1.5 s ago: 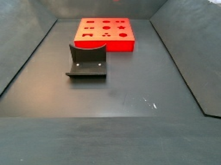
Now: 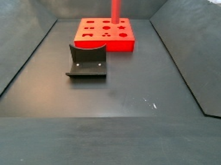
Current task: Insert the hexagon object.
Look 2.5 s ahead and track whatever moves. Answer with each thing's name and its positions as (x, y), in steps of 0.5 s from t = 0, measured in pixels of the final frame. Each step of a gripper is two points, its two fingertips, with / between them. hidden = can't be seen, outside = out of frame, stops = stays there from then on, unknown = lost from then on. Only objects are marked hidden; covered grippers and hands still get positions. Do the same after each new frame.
red hexagonal peg: (116, 10) (120, 13) (123, 15) (124, 16) (123, 17) (123, 18)
robot gripper: outside outside outside outside (121, 4)/(130, 3) (119, 10)/(129, 9)

